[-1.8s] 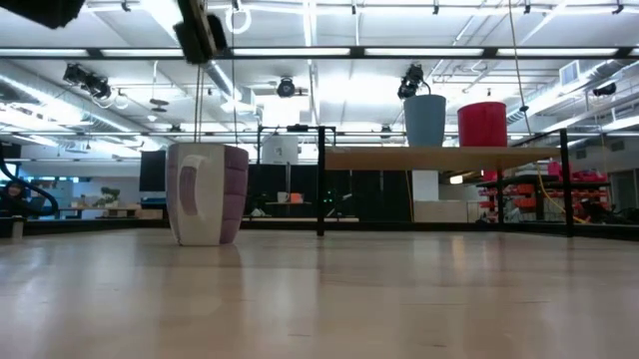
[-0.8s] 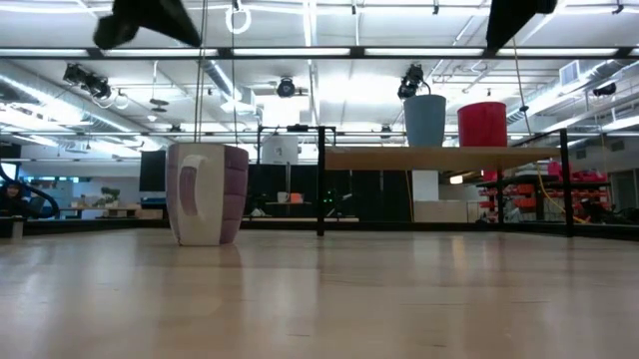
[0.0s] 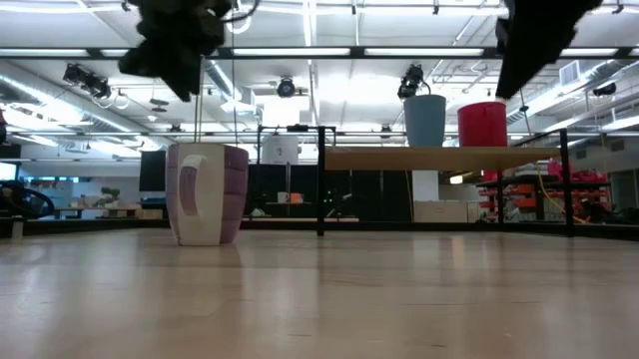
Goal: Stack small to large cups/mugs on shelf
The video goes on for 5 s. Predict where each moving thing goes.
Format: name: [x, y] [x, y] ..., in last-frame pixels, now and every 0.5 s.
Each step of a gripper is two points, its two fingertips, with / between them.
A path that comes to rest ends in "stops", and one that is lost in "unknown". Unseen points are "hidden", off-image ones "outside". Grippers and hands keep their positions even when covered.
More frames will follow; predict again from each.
purple and white mug: [207, 193] [207, 193] [207, 193] [207, 193] [212, 193] [230, 176] [257, 110] [287, 53] [309, 63] [319, 72] [335, 74]
robot's left gripper: [187, 102]/[196, 95] [191, 145]/[201, 140] [189, 164]/[200, 161] [198, 170]/[208, 167] [198, 176]/[205, 175] [199, 174]/[201, 174] [245, 99]/[246, 98] [260, 52]/[262, 51] [295, 65]/[296, 65] [298, 72]/[299, 71] [313, 75]/[314, 75]
robot's right gripper: [502, 90]/[500, 98] [499, 142]/[498, 150] [487, 141]/[486, 149] [482, 140]/[482, 148] [481, 139]/[480, 147] [482, 138]/[481, 146] [498, 137]/[497, 143] [497, 71]/[497, 72] [520, 71]/[520, 71] [494, 85]/[494, 85] [426, 64]/[426, 64]

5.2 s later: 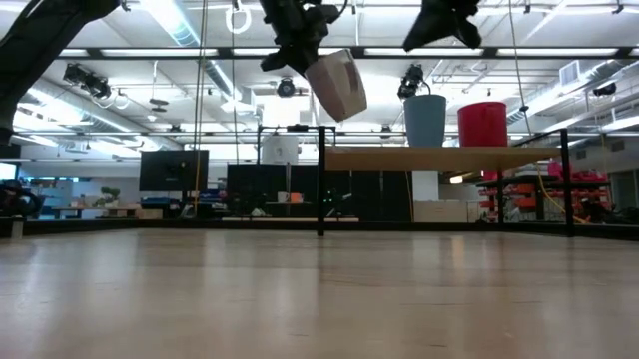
purple and white mug: [336, 85] [342, 94] [345, 97] [345, 97] [345, 98] [347, 104] [350, 110] [351, 113] stops
robot's left gripper: [317, 83]/[317, 83] [323, 92]/[323, 91] [327, 94]/[328, 93] [327, 94]/[328, 93] [328, 93]/[328, 93] [327, 93]/[328, 93] [332, 100]/[334, 99] [336, 109]/[337, 108] [338, 108]/[342, 105] [338, 108]/[342, 105] [341, 107]/[347, 102]
robot's right gripper: [405, 50]/[405, 50] [366, 60]/[368, 63] [361, 74]/[365, 78] [360, 77]/[363, 80] [355, 71]/[358, 74] [347, 74]/[349, 78] [349, 79]/[352, 82] [360, 91]/[363, 94] [362, 93]/[365, 96] stops

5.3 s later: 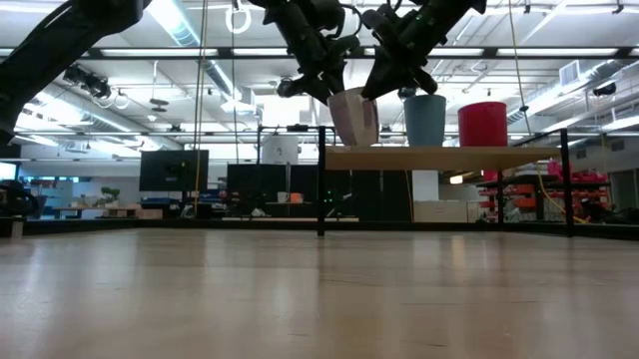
robot's left gripper: [340, 107]/[348, 102] [341, 107]/[351, 100] [343, 106]/[353, 98] [343, 106]/[353, 99] [340, 108]/[351, 100] [337, 109]/[348, 102] [337, 109]/[349, 101] [337, 109]/[348, 101] [328, 62]/[339, 51] [324, 13]/outside outside
robot's right gripper: [364, 96]/[367, 99] [368, 100]/[372, 102] [366, 97]/[370, 100] [366, 97]/[370, 100] [367, 98]/[370, 101] [366, 98]/[370, 101] [367, 96]/[370, 99] [367, 87]/[370, 90] [386, 16]/[388, 20] outside outside

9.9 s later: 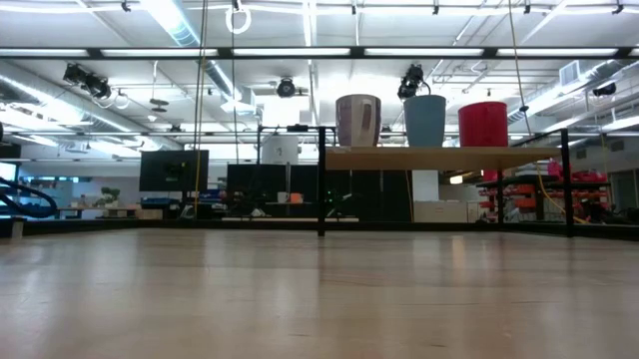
robot's left gripper: outside outside outside outside outside outside outside outside [159, 69]/[149, 47] [149, 103]/[141, 85] [149, 103]/[141, 85]
robot's right gripper: outside outside outside outside outside outside outside outside [541, 1]/[534, 11] [535, 59]/[529, 65] [535, 59]/[529, 65]

